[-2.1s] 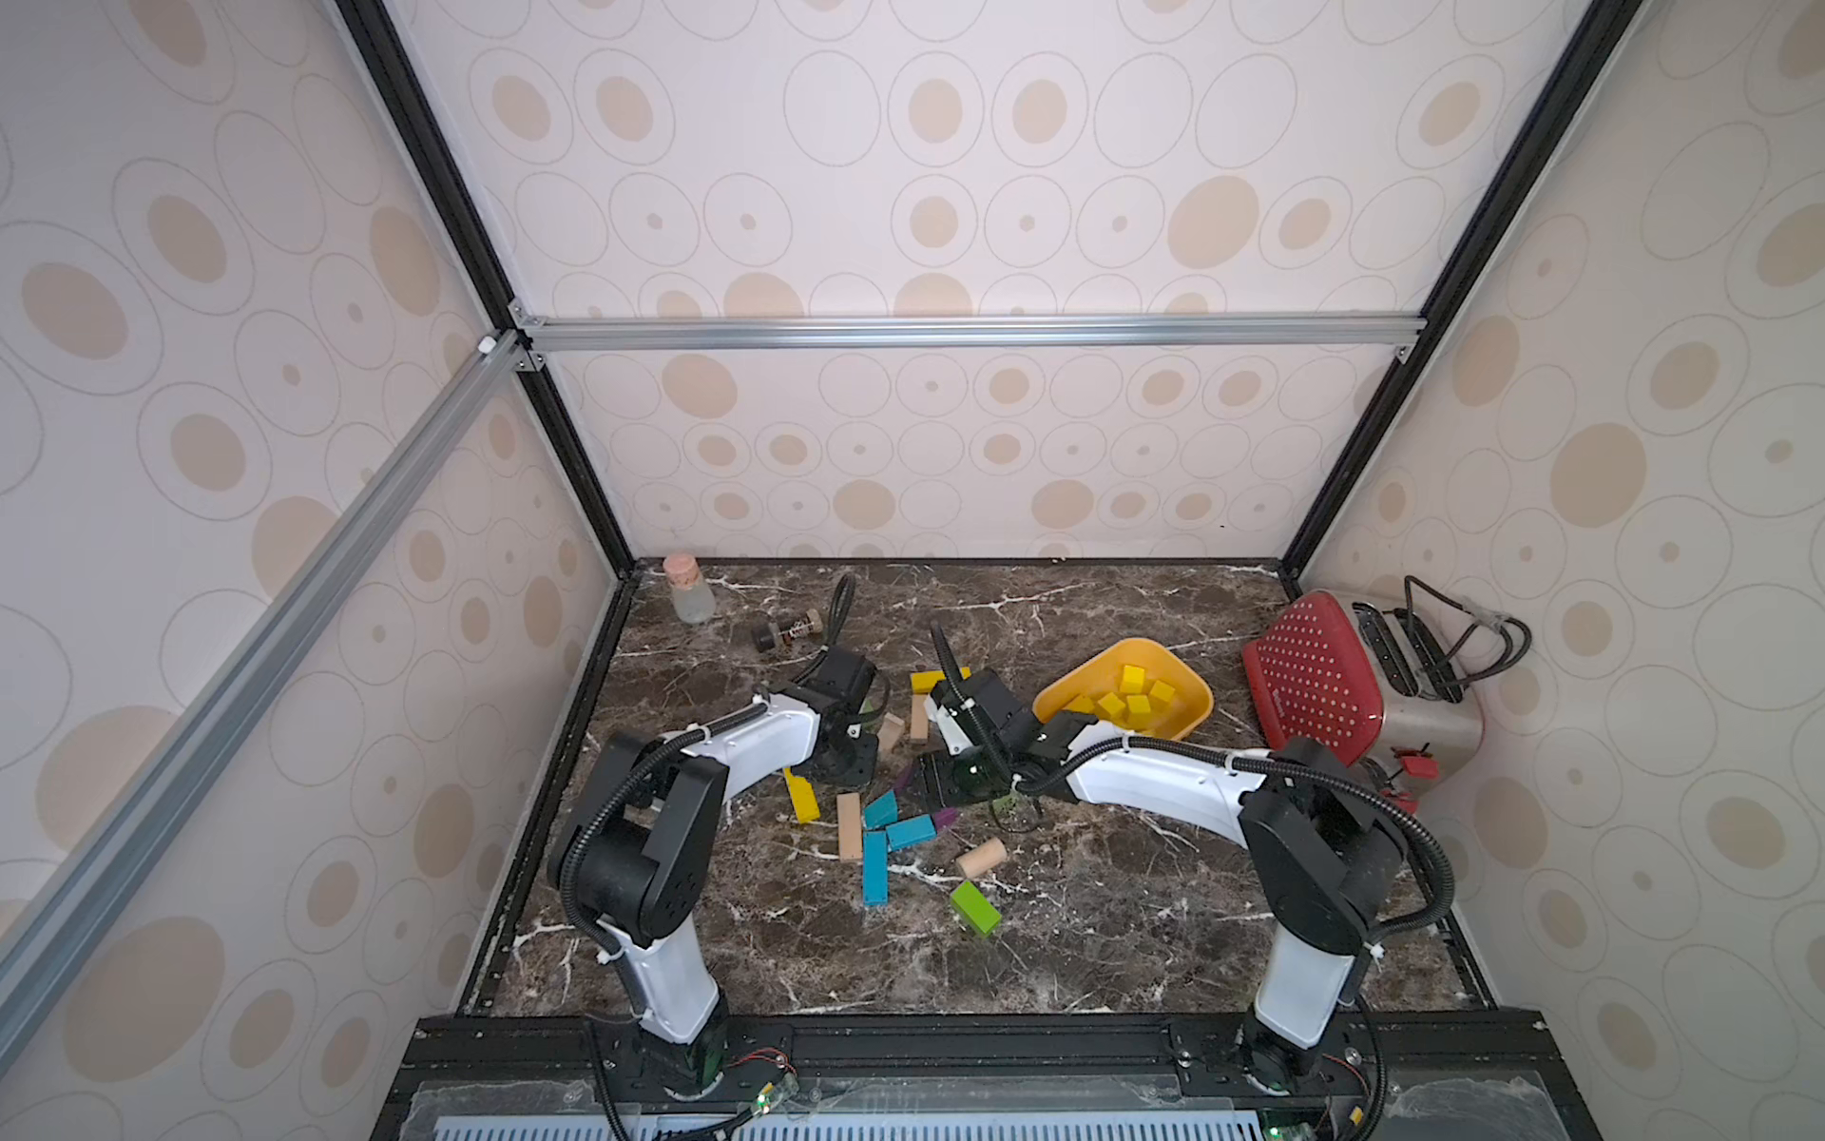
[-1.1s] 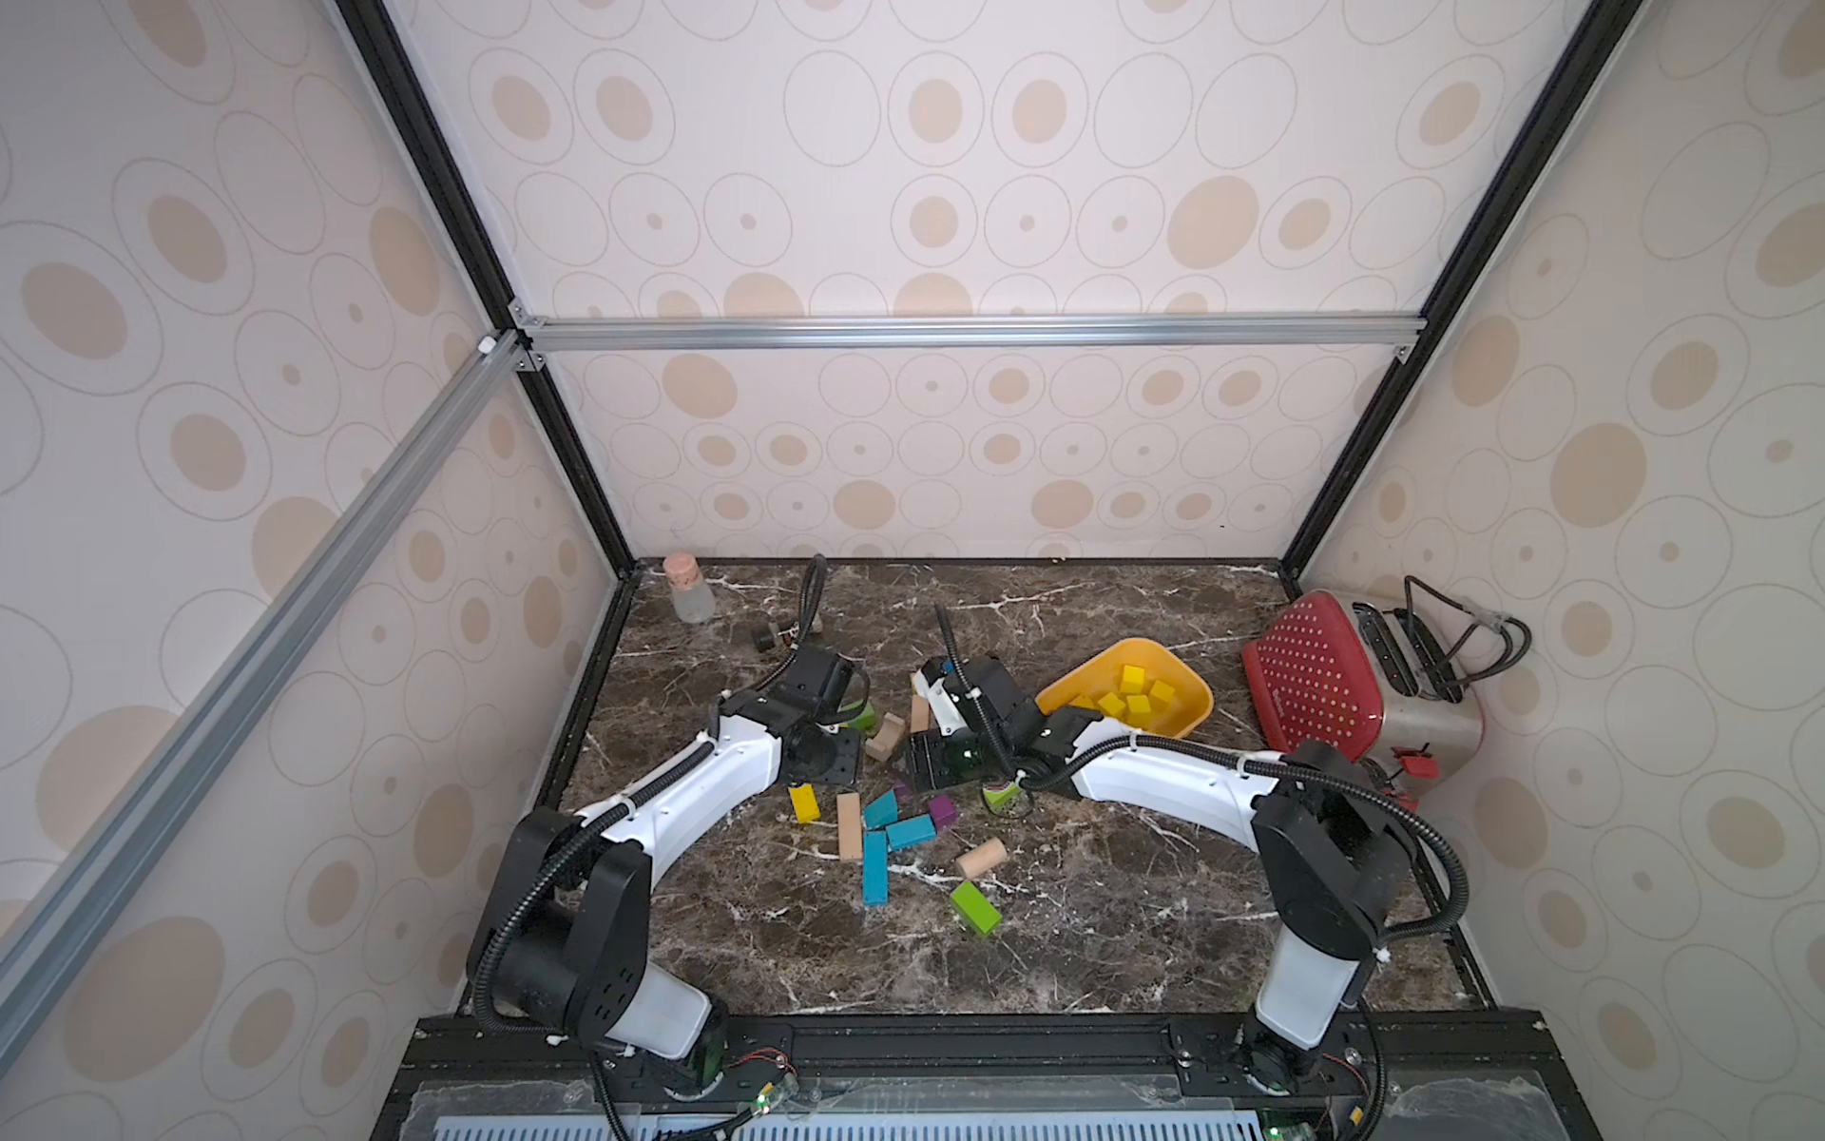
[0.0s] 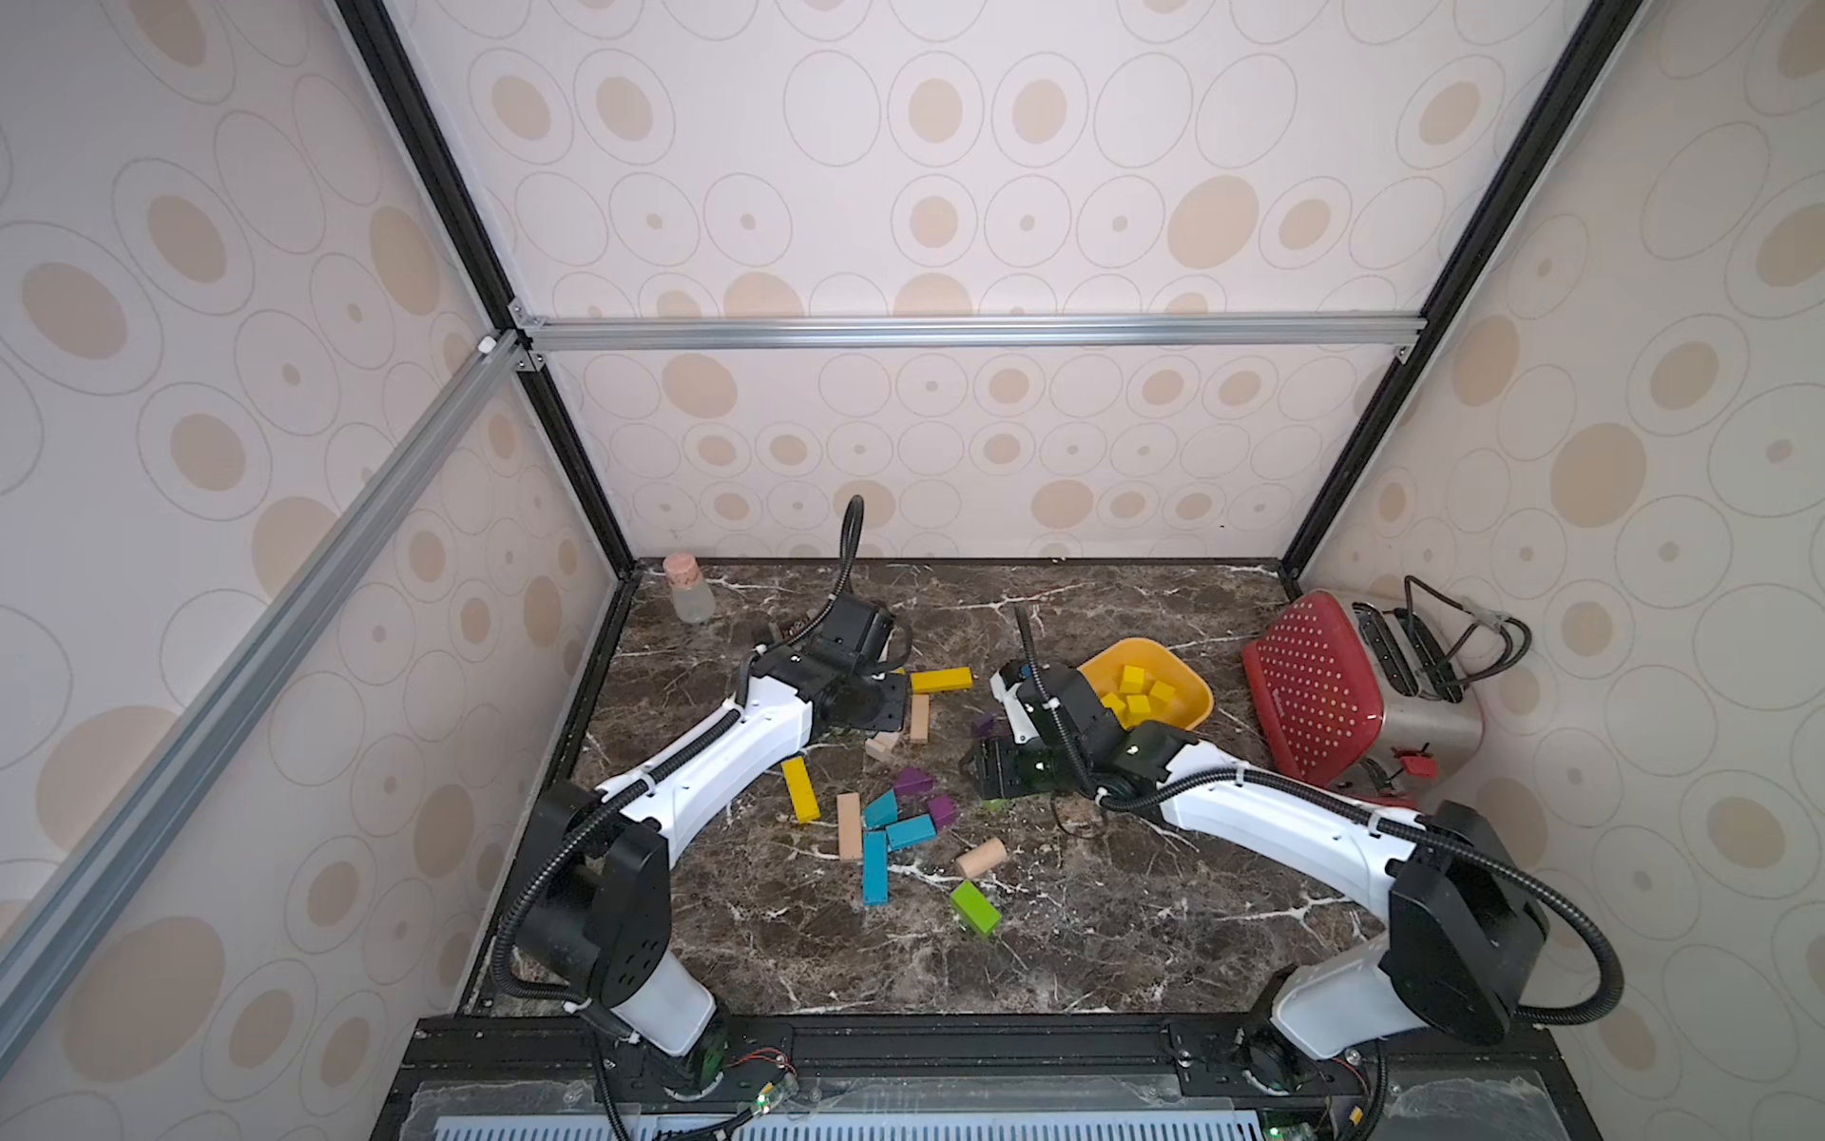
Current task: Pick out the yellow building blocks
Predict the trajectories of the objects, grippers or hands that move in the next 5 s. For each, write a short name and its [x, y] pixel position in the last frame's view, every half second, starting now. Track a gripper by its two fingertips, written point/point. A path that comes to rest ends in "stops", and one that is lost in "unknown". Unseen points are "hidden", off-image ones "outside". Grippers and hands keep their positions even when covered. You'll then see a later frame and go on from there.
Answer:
small yellow block: hidden hidden [1029, 665] hidden hidden hidden hidden hidden [1135, 707] hidden hidden
left gripper: [878, 713]/[898, 725] [935, 693]/[955, 707] [1021, 676]/[1035, 696] [1066, 697]/[1075, 717] [1093, 709]/[1099, 729] [1123, 715]/[1122, 737] [1145, 718]/[1135, 748] [1151, 712]/[1138, 746] [1125, 697]/[1110, 731] [1029, 673]/[1010, 709] [927, 695]/[911, 734]
right gripper: [975, 793]/[964, 759] [1055, 810]/[1046, 773] [1101, 839]/[1095, 799] [1117, 863]/[1111, 820] [1152, 878]/[1149, 835] [1157, 867]/[1150, 822] [1158, 862]/[1149, 816] [1155, 861]/[1149, 816] [1114, 841]/[1106, 798] [1053, 806]/[1043, 766] [979, 790]/[968, 752]

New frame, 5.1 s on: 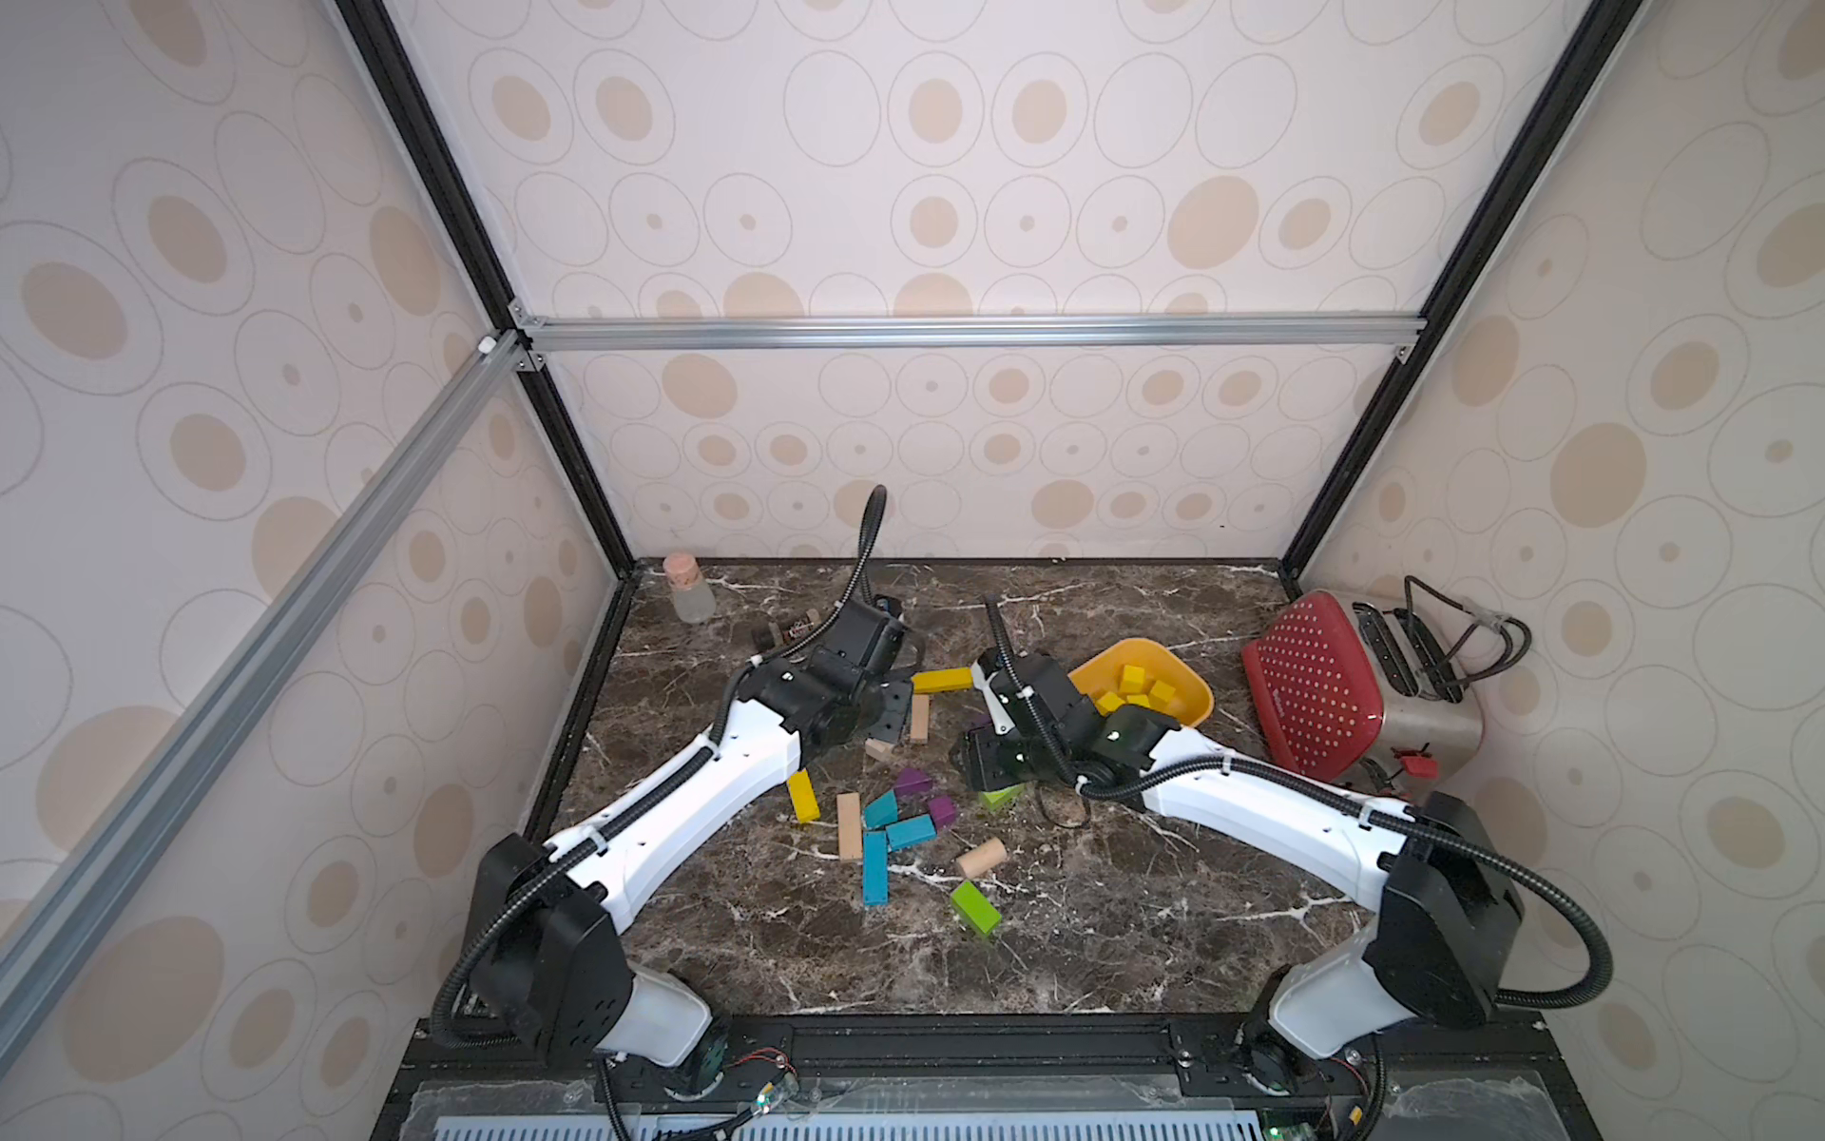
long yellow block: [801, 790] [801, 790] [801, 790] [801, 790] [801, 790] [803, 789] [807, 788] [830, 753] [929, 726] [1017, 718] [1096, 729]
left gripper: [907, 702]/[893, 742] [862, 743]/[851, 782] [817, 787]/[809, 824] [790, 818]/[784, 854] [784, 831]/[776, 866] [782, 836]/[774, 870] [784, 836]/[775, 870] [798, 803]/[790, 840] [863, 748]/[854, 785] [939, 709]/[927, 748] [1000, 703]/[982, 741]
right gripper: [964, 787]/[952, 750] [904, 802]/[893, 765] [846, 817]/[834, 780] [810, 819]/[807, 787] [796, 807]/[813, 785] [792, 799]/[816, 783] [795, 794]/[818, 779] [821, 761]/[842, 746] [920, 735]/[940, 723] [1008, 726]/[1028, 715] [1084, 735]/[1104, 723]

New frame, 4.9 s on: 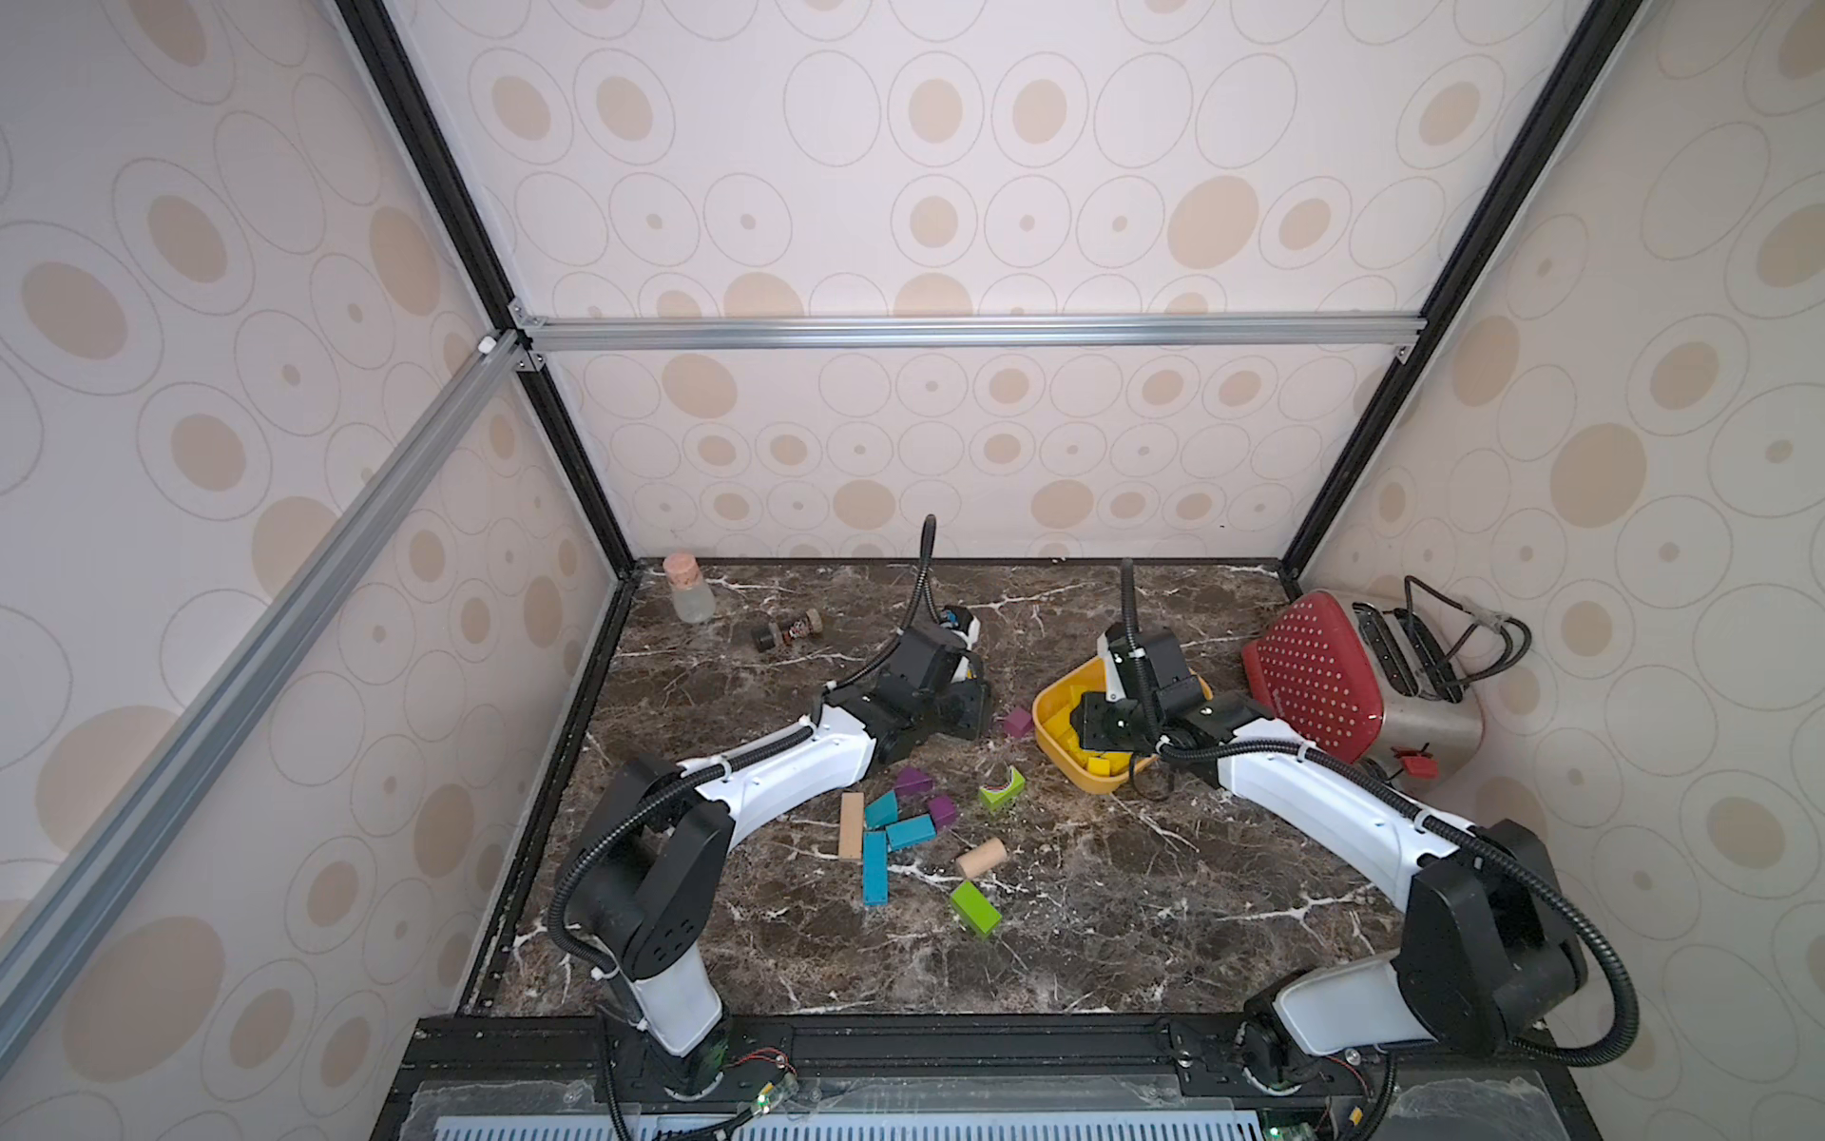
left gripper: [990, 702]/[972, 739] [1041, 710]/[1021, 747] [1044, 716]/[1024, 750] [1044, 715]/[1024, 750] [1044, 707]/[1024, 745] [1016, 675]/[991, 709] [1006, 676]/[979, 710] [991, 675]/[962, 708] [973, 669]/[946, 700] stops
right gripper: [1081, 733]/[1101, 722] [1098, 742]/[1118, 730] [1095, 748]/[1115, 730] [1094, 751]/[1112, 726] [1086, 756]/[1092, 716] [1081, 748]/[1082, 711] [1059, 755]/[1057, 718] [1044, 753]/[1041, 716] [1039, 752]/[1036, 715] stops

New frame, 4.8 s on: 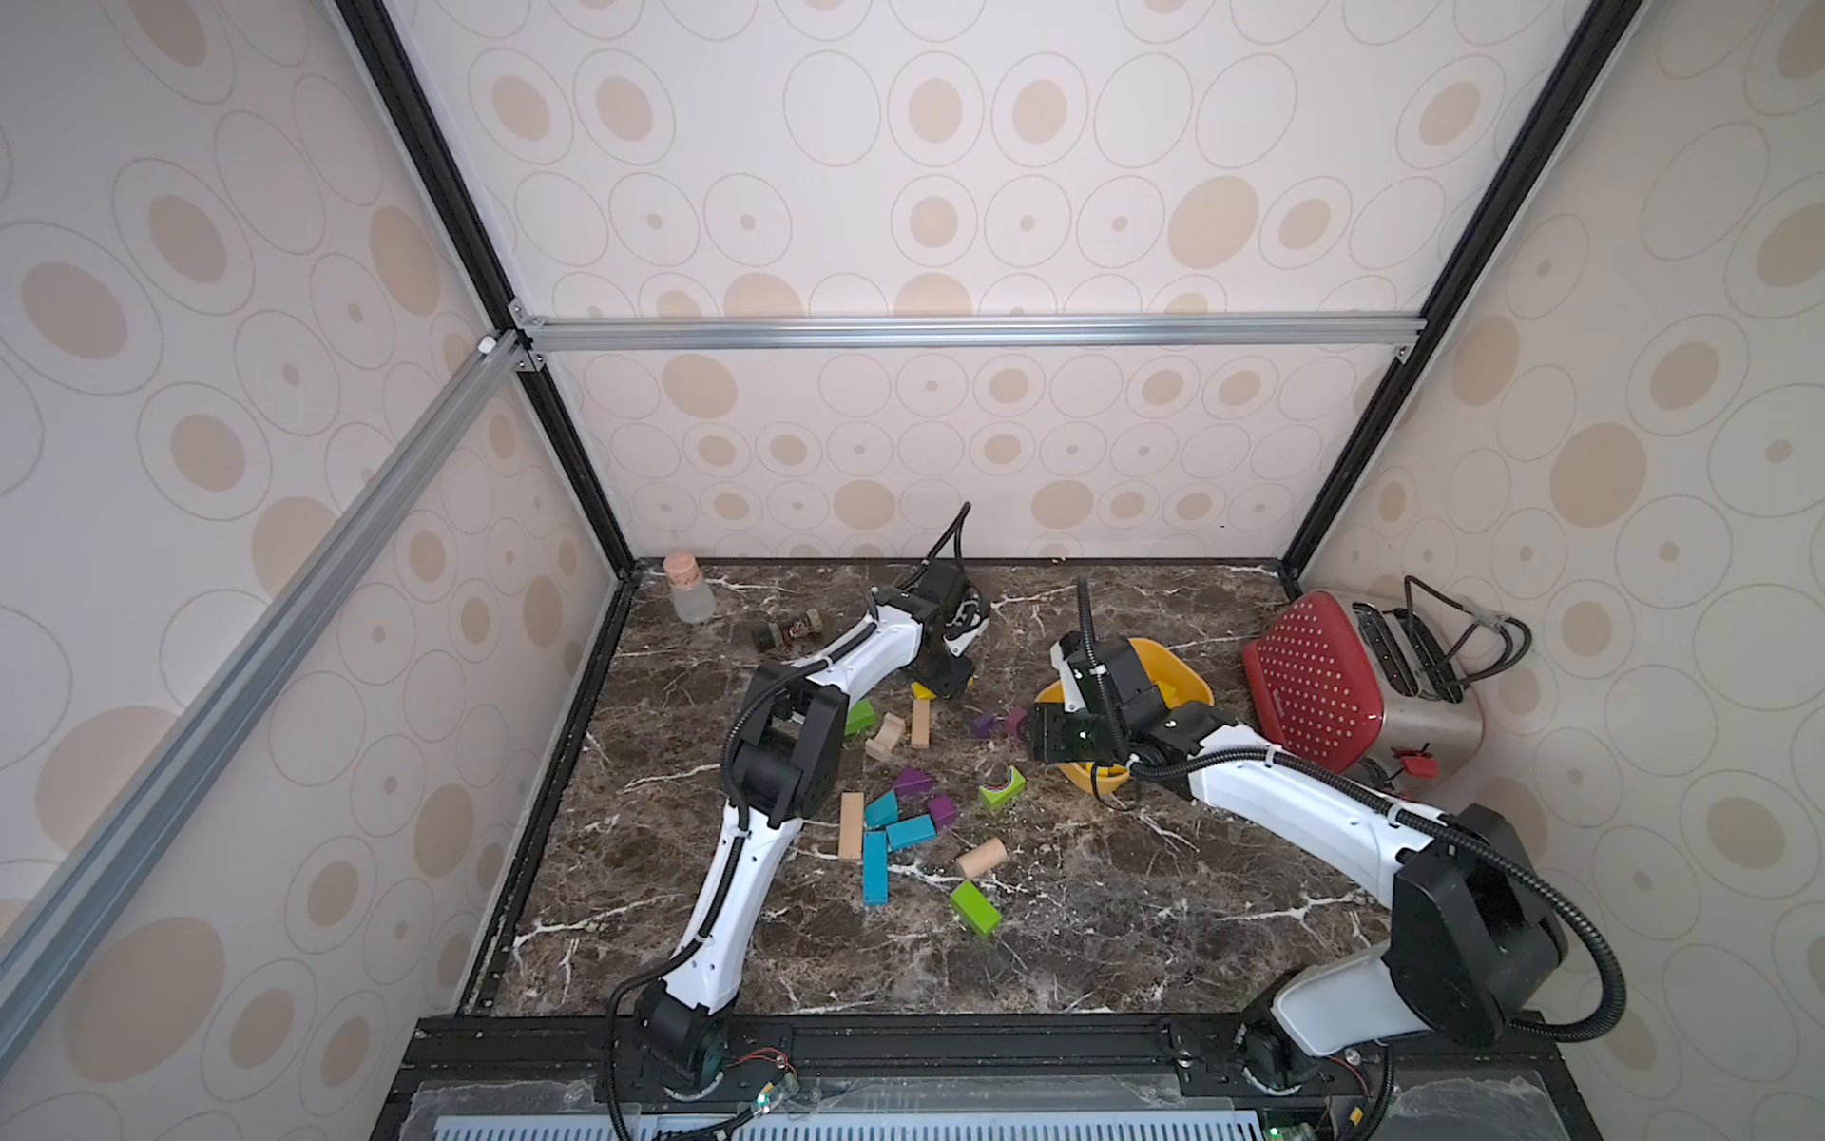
long yellow block: [941, 682] [943, 682] [947, 677] [955, 668] [980, 674] [1016, 690] [1046, 700] [1064, 707] stops
left gripper: [964, 667]/[944, 696] [960, 673]/[942, 692] [961, 672]/[944, 686] [967, 663]/[950, 677] [991, 667]/[973, 683] [1028, 682]/[1008, 698] [1058, 692]/[1038, 709] [1080, 693]/[1058, 712] [1096, 691]/[1072, 715] [1091, 692]/[1067, 717] [948, 715]/[944, 730]
right gripper: [1029, 759]/[1027, 722] [1028, 761]/[1025, 724] [1031, 763]/[1028, 726] [1040, 766]/[1037, 729] [1057, 770]/[1054, 733] [1079, 776]/[1076, 736] [1095, 780]/[1092, 740] [1096, 782]/[1093, 742] [1097, 782]/[1094, 742] [1099, 781]/[1096, 741] [1110, 767]/[1107, 728]

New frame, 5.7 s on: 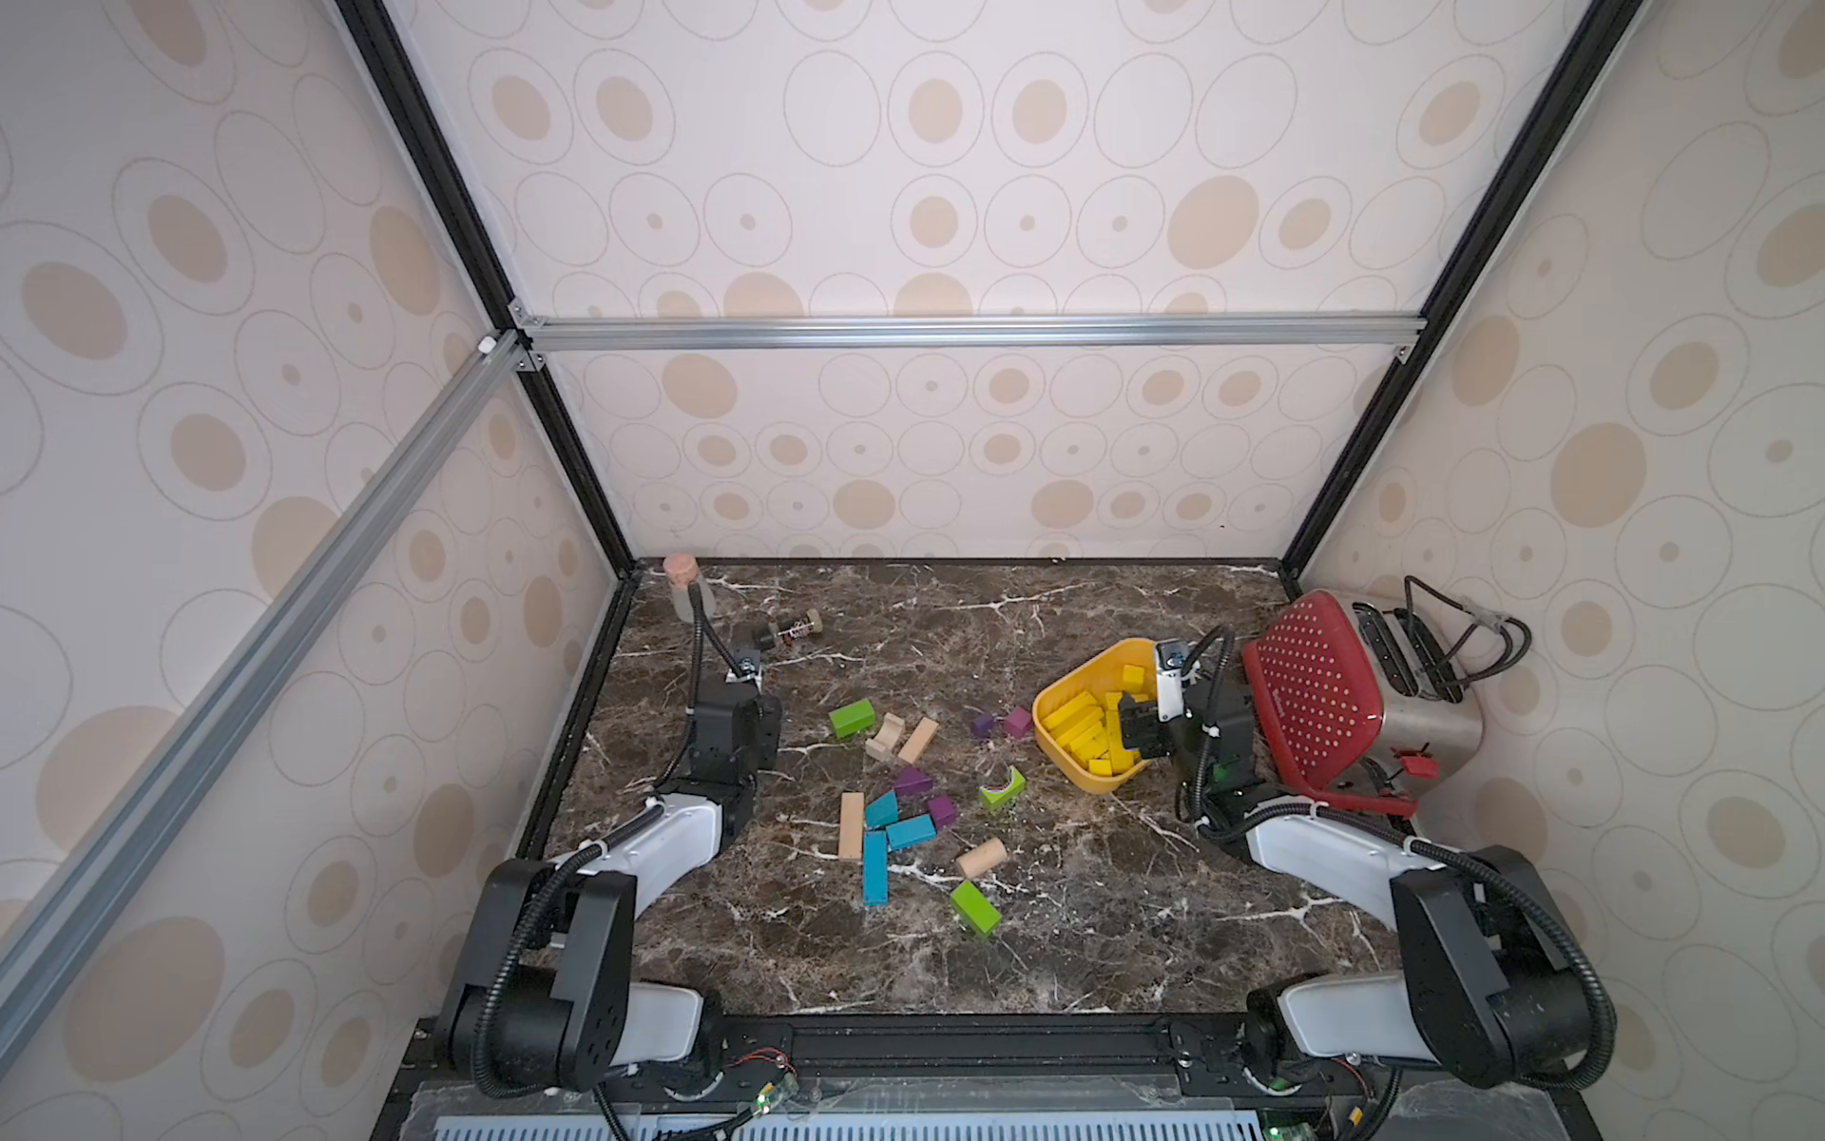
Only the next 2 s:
right gripper: [1126, 747]/[1123, 710] [1149, 766]/[1146, 731] [1161, 768]/[1158, 734] stops

